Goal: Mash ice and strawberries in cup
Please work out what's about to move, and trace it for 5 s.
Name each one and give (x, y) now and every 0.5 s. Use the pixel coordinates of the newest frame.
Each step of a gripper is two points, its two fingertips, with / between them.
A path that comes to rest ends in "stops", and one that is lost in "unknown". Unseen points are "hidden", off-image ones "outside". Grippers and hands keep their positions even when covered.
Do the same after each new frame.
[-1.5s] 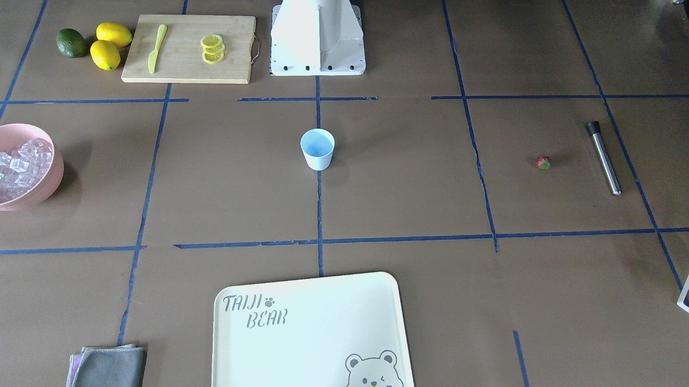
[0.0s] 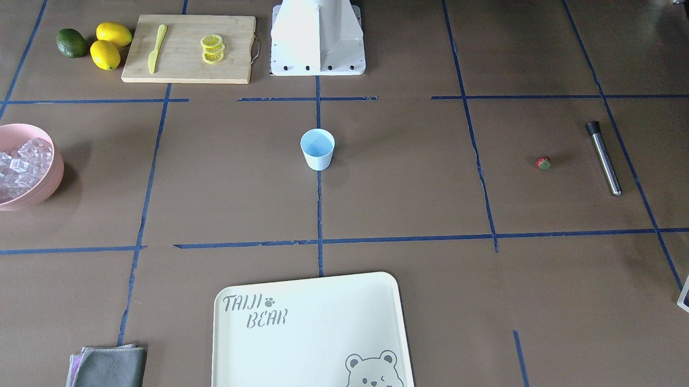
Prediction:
robot's right gripper: outside outside outside outside outside outside (3, 177)/outside (5, 177)/outside (7, 177)/outside (5, 178)/outside outside

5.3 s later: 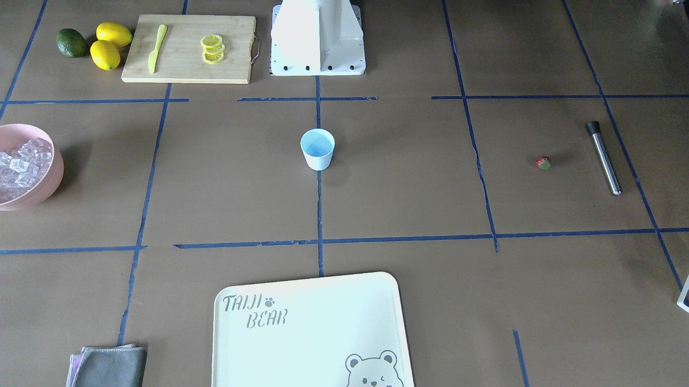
clear ice cube: hidden hidden hidden (230, 148) (263, 144) (314, 137) hidden hidden hidden hidden hidden
robot's right gripper: outside outside (138, 181)/(124, 181) (245, 149)/(234, 149) (305, 140)/(295, 140) (321, 140)/(312, 141) (321, 142)/(312, 142) (331, 140)/(301, 140) (336, 138)/(297, 138) (317, 149)/(274, 149) (222, 160)/(175, 160)

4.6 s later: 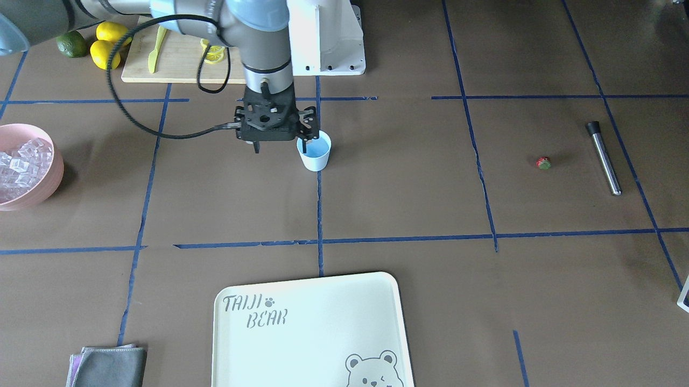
robot's right gripper: (304, 153)/(260, 153) (201, 159)/(154, 159) (92, 148)/(40, 149) (9, 137)/outside outside outside (2, 152)/outside (3, 154)/outside (10, 155)/outside (13, 157)/outside (14, 157)/outside

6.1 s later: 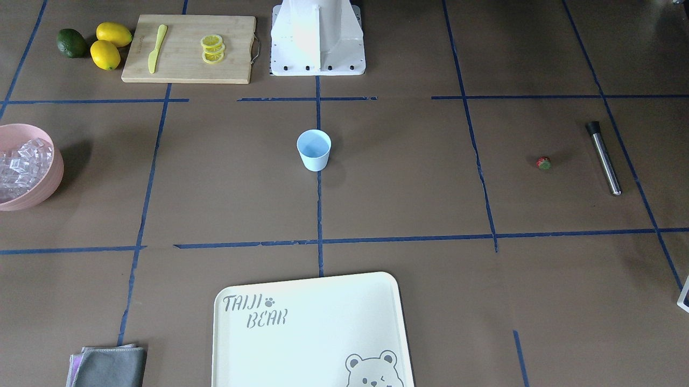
clear ice cube: hidden (91, 161) (173, 153) (258, 144) (295, 140) (313, 139) (313, 139) hidden hidden hidden hidden
robot's right gripper: outside (46, 156)/(34, 156) (179, 152)/(168, 152) (290, 143)/(280, 142) (316, 139)/(307, 138) (318, 139)/(309, 138) (322, 139)/(306, 138) (326, 139)/(302, 137) (330, 138)/(300, 136) (290, 135)/(246, 134) (191, 126)/(143, 125)

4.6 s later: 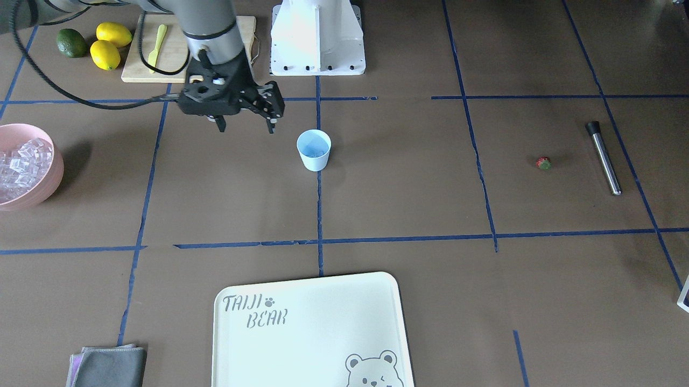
clear ice cube: (19, 166) (19, 166) (19, 166) (19, 166) (19, 166) (19, 166) (19, 166) (19, 166) (26, 164) (41, 161) (55, 159)
robot's right gripper: (272, 134)/(227, 132) (173, 124)/(124, 124) (85, 127)/(36, 129) (38, 141)/outside (28, 158)/outside (27, 165)/outside (28, 167)/outside (36, 165)/(5, 165) (33, 166)/(14, 166) (26, 161)/(16, 161) (37, 150)/(27, 151)

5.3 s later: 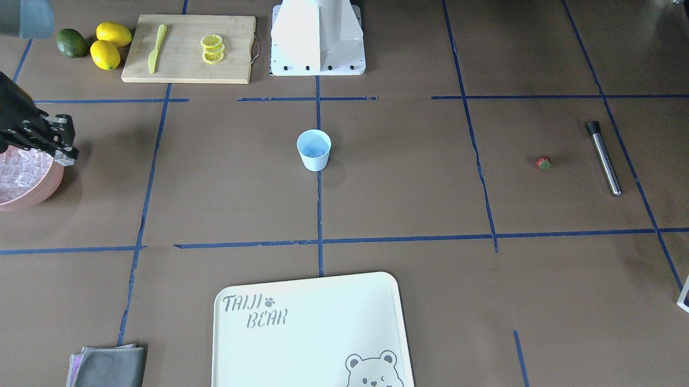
clear ice cube: (64, 157) (179, 139) (263, 128) (283, 131) (304, 133) (319, 135) hidden hidden hidden hidden hidden
robot's left gripper: outside outside outside outside outside outside outside outside outside outside/(688, 129) (649, 147)/(611, 143)
robot's right gripper: (76, 157)/(65, 158) (205, 140)/(194, 141) (279, 127)/(269, 127) (306, 129)/(297, 130) (320, 137)/(310, 137) (324, 141)/(315, 141) (323, 141)/(312, 142) (328, 141)/(304, 141) (336, 138)/(299, 138) (319, 149)/(276, 151) (224, 174)/(173, 180)

